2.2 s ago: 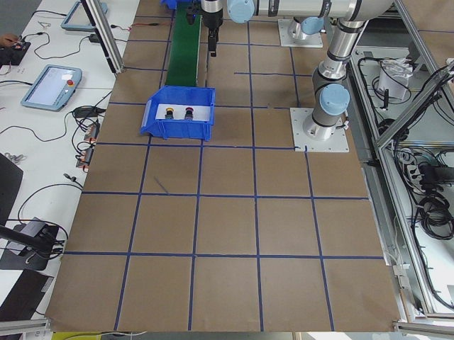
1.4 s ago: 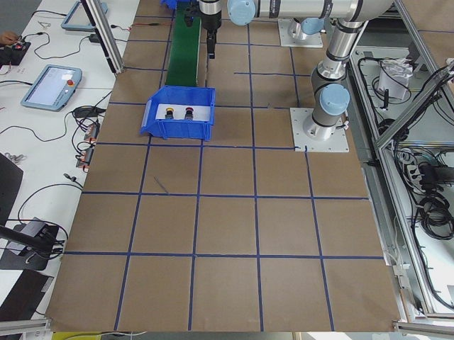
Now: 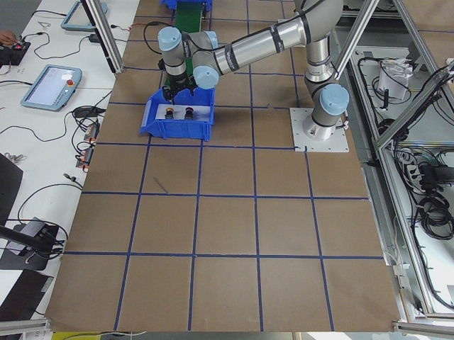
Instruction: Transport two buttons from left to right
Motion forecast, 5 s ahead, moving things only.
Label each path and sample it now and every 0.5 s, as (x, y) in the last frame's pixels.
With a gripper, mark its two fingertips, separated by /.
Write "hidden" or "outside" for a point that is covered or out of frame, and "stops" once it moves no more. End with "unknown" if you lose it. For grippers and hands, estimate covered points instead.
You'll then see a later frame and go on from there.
red push button: (189, 113) (189, 113) (189, 113) (183, 103) (176, 91) (176, 73) (178, 66) (181, 68) (183, 70) hidden hidden
robot's left gripper: (175, 104)/(192, 95) (175, 116)/(193, 111) (182, 121)/(198, 116) (179, 120)/(188, 116) (172, 97)/(178, 90) (177, 71)/(179, 64) (181, 73)/(182, 67) (184, 75)/(184, 66) (174, 78)/(179, 65) (162, 99)/(178, 89) (160, 111)/(179, 108)

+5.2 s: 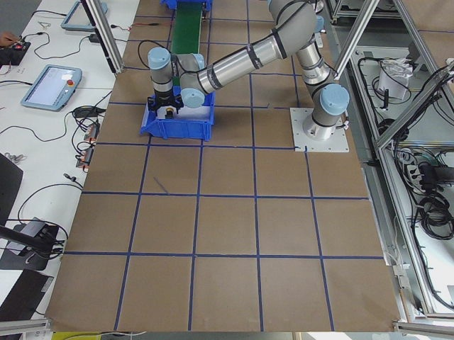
red push button: hidden hidden hidden hidden (184, 59) hidden hidden hidden (184, 52) stops
yellow push button: (170, 113) (169, 112) (168, 110) (171, 96) (177, 71) (178, 75) (179, 79) (179, 78) (179, 76) stops
robot's left gripper: (158, 115)/(177, 113) (158, 119)/(176, 118) (163, 119)/(171, 118) (168, 95)/(175, 92) (179, 75)/(183, 70) (180, 80)/(181, 75) (181, 82)/(181, 71) (205, 59)/(204, 46) (212, 59)/(213, 46) stops

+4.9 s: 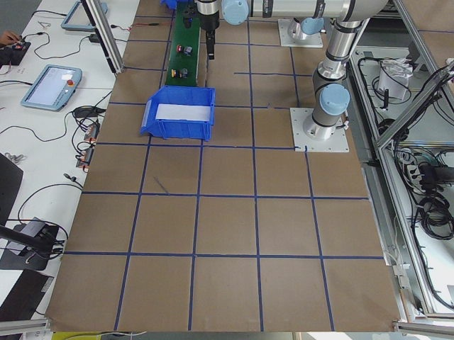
red push button: (184, 50) (185, 49) (185, 47) (185, 45) (185, 44) (186, 42) (186, 41) (186, 39) (185, 35) (182, 26) (180, 16)
yellow push button: (179, 73) (180, 71) (180, 70) (180, 68) (180, 66) (181, 64) (181, 63) (181, 61) (181, 60) (181, 58) (181, 56)
robot's right gripper: (210, 3)/outside (210, 3)/outside outside outside (196, 8)/outside (190, 20)/(192, 11) (187, 26)/(190, 17) (189, 33)/(191, 24) (187, 43)/(189, 34) (189, 44)/(190, 36) (185, 31)/(185, 27)

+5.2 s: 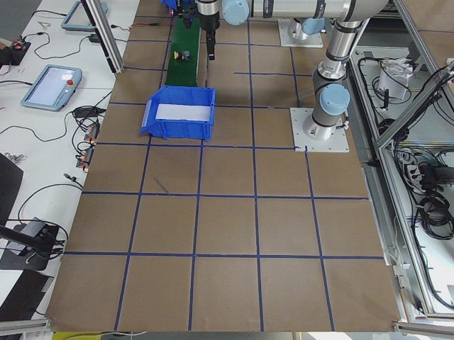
yellow push button: (182, 55) (182, 54) (182, 52) (182, 51) (183, 49) (183, 47) (183, 46) (183, 44) (183, 43) stops
robot's right gripper: (181, 20)/(182, 15) outside outside outside outside outside outside outside outside (183, 17)/(182, 9) (188, 32)/(187, 23)

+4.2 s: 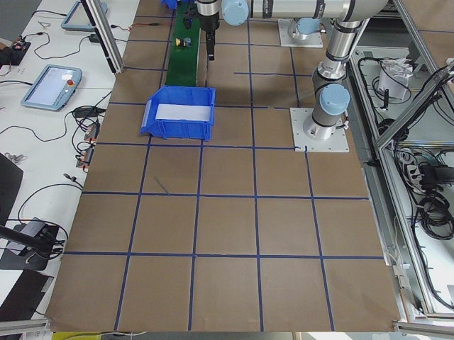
yellow push button: (183, 42) (183, 40) (184, 38) (181, 29) (179, 21) (178, 15) hidden hidden hidden hidden hidden
robot's right gripper: (180, 7)/outside (186, 23)/(185, 15) (189, 37)/(188, 28) (188, 44)/(187, 35) (188, 37)/(187, 33) (179, 9)/(179, 4) outside outside outside outside outside

